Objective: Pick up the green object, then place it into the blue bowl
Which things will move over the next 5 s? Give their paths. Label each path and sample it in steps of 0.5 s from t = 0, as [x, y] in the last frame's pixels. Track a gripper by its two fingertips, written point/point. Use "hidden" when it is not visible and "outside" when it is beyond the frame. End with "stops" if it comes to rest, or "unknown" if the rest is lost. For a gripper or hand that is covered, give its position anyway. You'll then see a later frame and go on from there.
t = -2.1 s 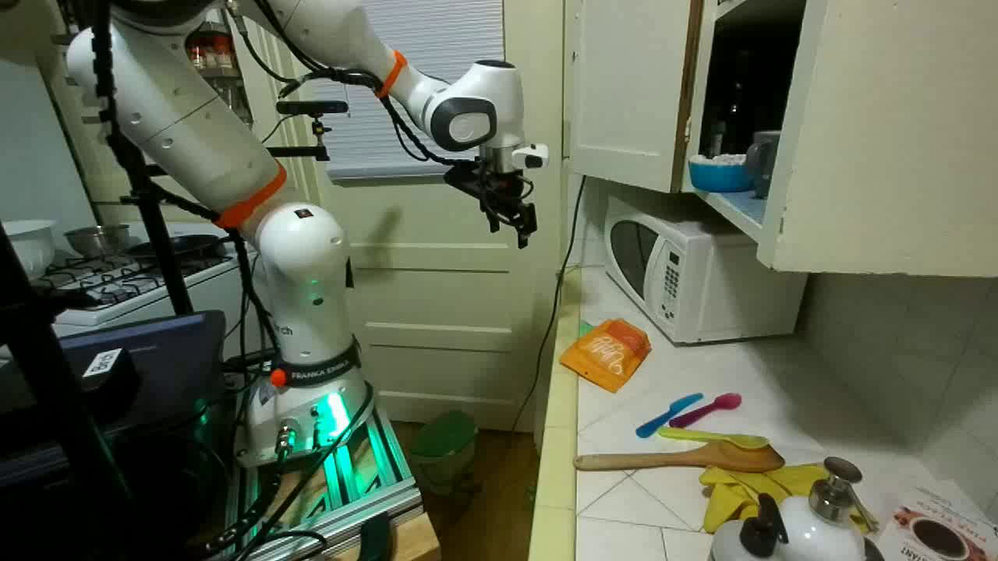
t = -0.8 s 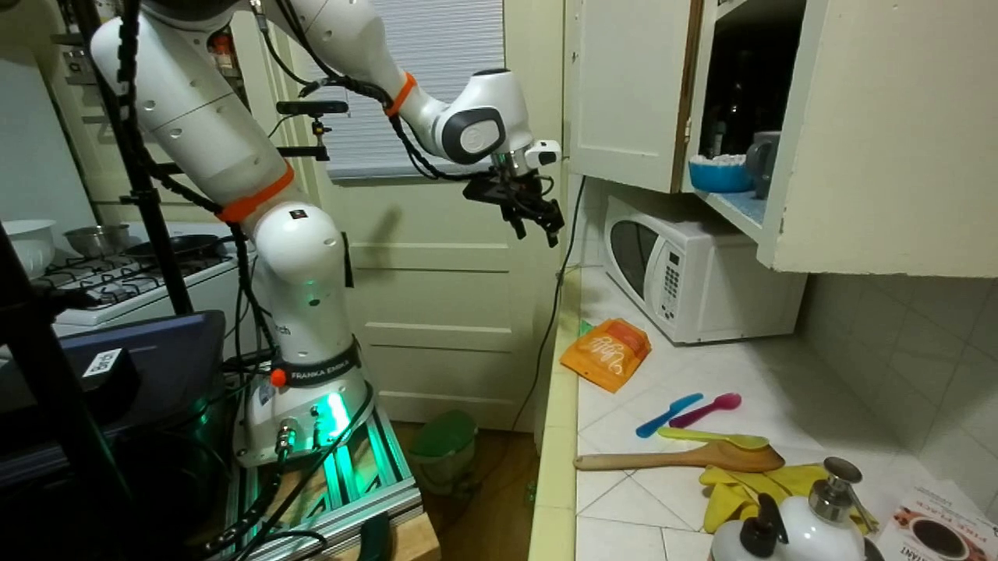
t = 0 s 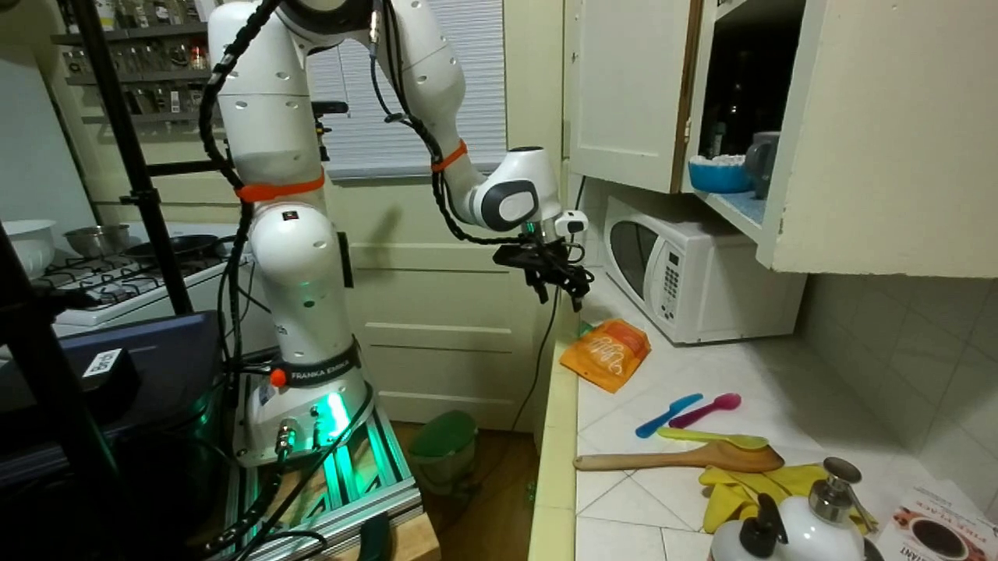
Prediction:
green packet: [596, 333] [596, 333] [596, 333] [596, 333] [596, 334] [595, 336] [590, 338] [584, 323] [573, 285] [584, 269] [597, 259]
gripper: [577, 309]/[545, 302] [611, 303]/[578, 302] [579, 325]/[548, 322] [585, 322]/[555, 321] [590, 321]/[566, 323] [594, 325]/[578, 328] [593, 329]/[592, 329] [579, 303]/[579, 303] [572, 265]/[572, 265] [582, 249]/[582, 249] [596, 237]/[596, 237]

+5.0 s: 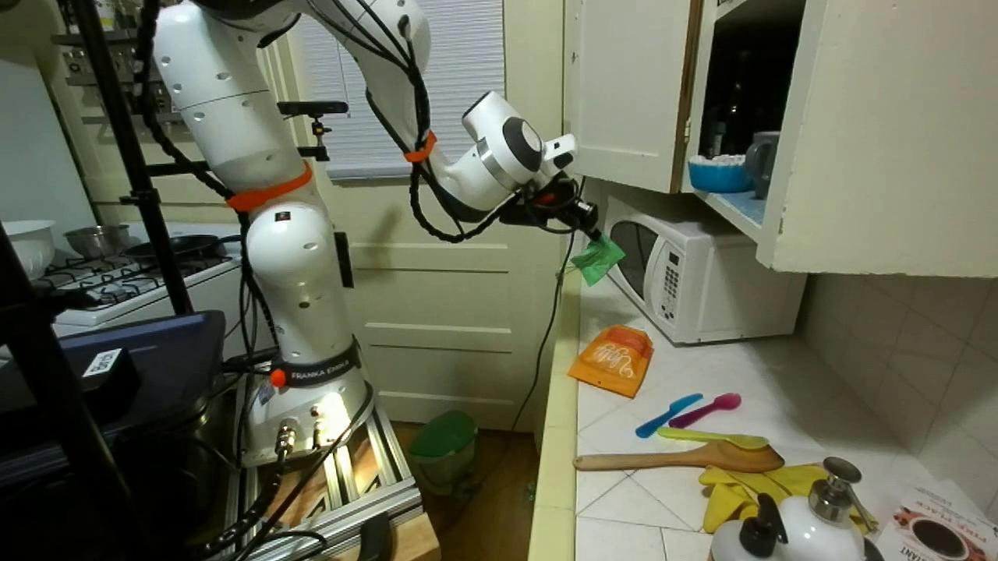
green packet: [597, 259] [634, 191] [643, 136] [663, 117] [693, 117] [715, 117] [725, 132] [729, 140] [732, 145] stops
gripper: [596, 237]/[596, 237] [630, 173]/[630, 173] [630, 97]/[630, 98] [639, 79]/[639, 80] [683, 87]/[683, 87] [706, 90]/[705, 90] [717, 111]/[716, 111] [729, 122]/[729, 122] [736, 137]/[725, 139] [738, 115]/[709, 122] [711, 98]/[682, 109]

